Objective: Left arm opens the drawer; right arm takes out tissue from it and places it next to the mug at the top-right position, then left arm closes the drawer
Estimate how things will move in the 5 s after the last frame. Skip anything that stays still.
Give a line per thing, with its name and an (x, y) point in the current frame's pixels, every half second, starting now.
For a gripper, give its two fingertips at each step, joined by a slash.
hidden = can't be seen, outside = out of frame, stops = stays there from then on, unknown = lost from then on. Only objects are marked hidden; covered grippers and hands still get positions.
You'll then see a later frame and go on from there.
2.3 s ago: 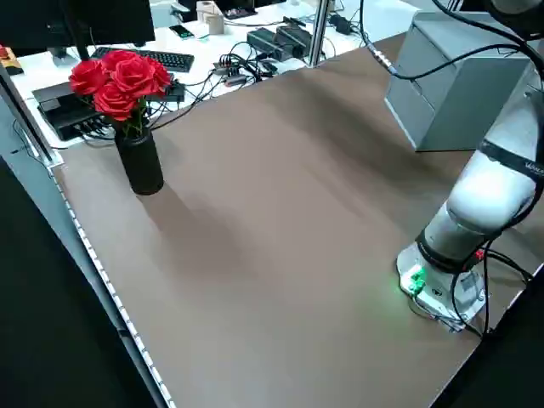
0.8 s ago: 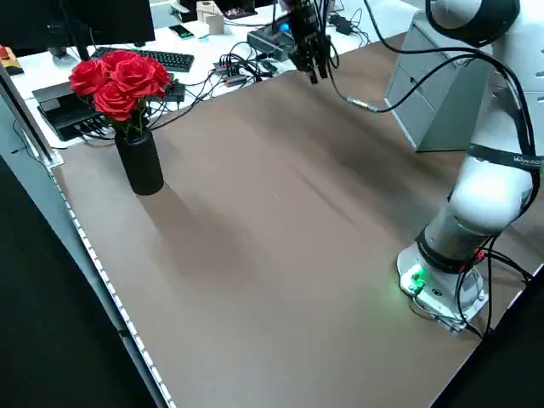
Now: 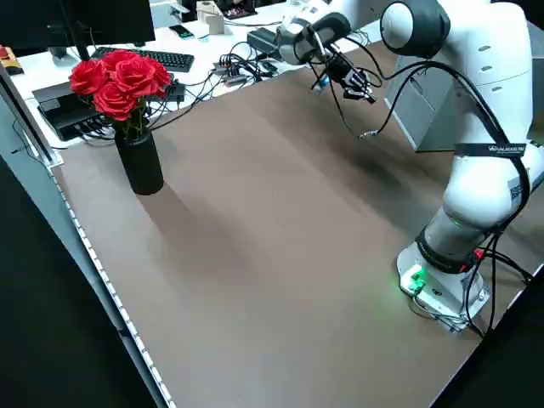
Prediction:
left gripper: (371, 103)/(375, 99) (383, 100)/(387, 96) (396, 96)/(398, 93) (402, 96)/(405, 93) (407, 95)/(410, 92) (414, 93)/(416, 89) (417, 91)/(419, 87) (418, 91)/(420, 88) stops

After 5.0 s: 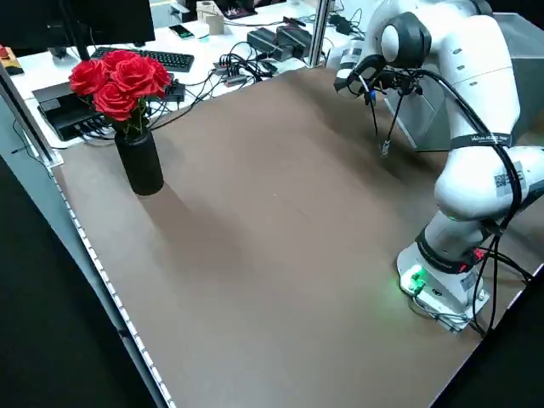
gray-fronted wooden drawer: (451, 68) (451, 68) (451, 68) (449, 68) (437, 69) (426, 70) (417, 70) (408, 71) (403, 71) stops
left gripper: (420, 94)/(422, 90) (420, 94)/(422, 90) (420, 94)/(422, 91) (417, 94)/(419, 91) (402, 94)/(404, 90) (387, 94)/(389, 90) (371, 94)/(373, 91) (355, 95)/(358, 91) (337, 88)/(340, 85) (315, 71)/(319, 68) (295, 50)/(300, 48)

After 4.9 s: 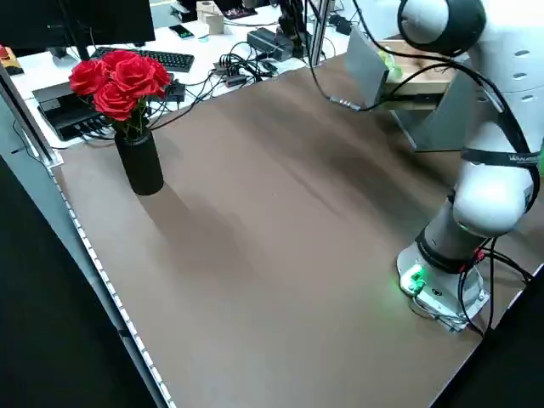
green and white tissue pack: (388, 66) (388, 66) (388, 66) (388, 66) (388, 66) (388, 66) (388, 66) (389, 63) (391, 48) (393, 33) hidden
left gripper: (298, 58)/(304, 56) (284, 27)/(289, 26) outside outside outside outside outside outside outside outside (342, 31)/(347, 31)
right gripper: outside outside (389, 10)/(411, 25) (385, 21)/(408, 36) (380, 37)/(402, 50) (377, 48)/(399, 60) (380, 54)/(395, 63) (384, 56)/(392, 61) (388, 41)/(395, 45) (393, 26)/(398, 30) outside

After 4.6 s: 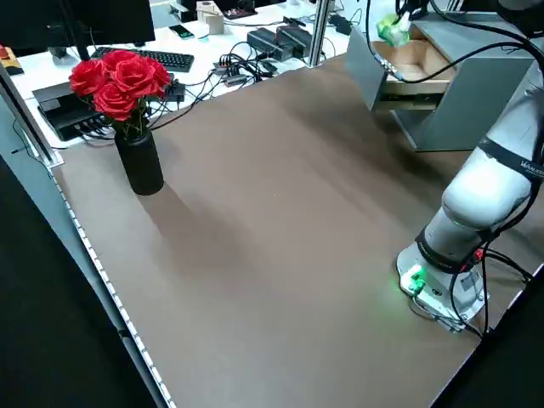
gray-fronted wooden drawer: (403, 71) (403, 71) (403, 71) (404, 71) (407, 71) (410, 71) (422, 70) (440, 69) (450, 68) stops
left gripper: outside (342, 31)/(347, 31) (337, 49)/(342, 47) (341, 60)/(346, 58) (356, 59)/(360, 56) (371, 57)/(374, 54) (389, 57)/(392, 53) (409, 56)/(411, 53) (421, 56)/(423, 52) (420, 57)/(423, 54) (414, 60)/(417, 57)

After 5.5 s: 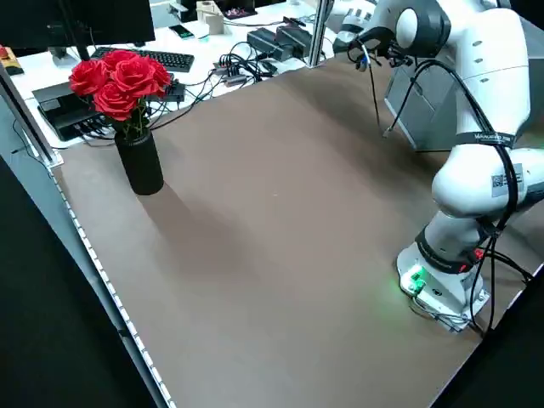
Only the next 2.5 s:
left gripper: (409, 64)/(411, 60) (368, 47)/(371, 44) (327, 30)/(330, 28) (288, 14)/(292, 14) outside outside

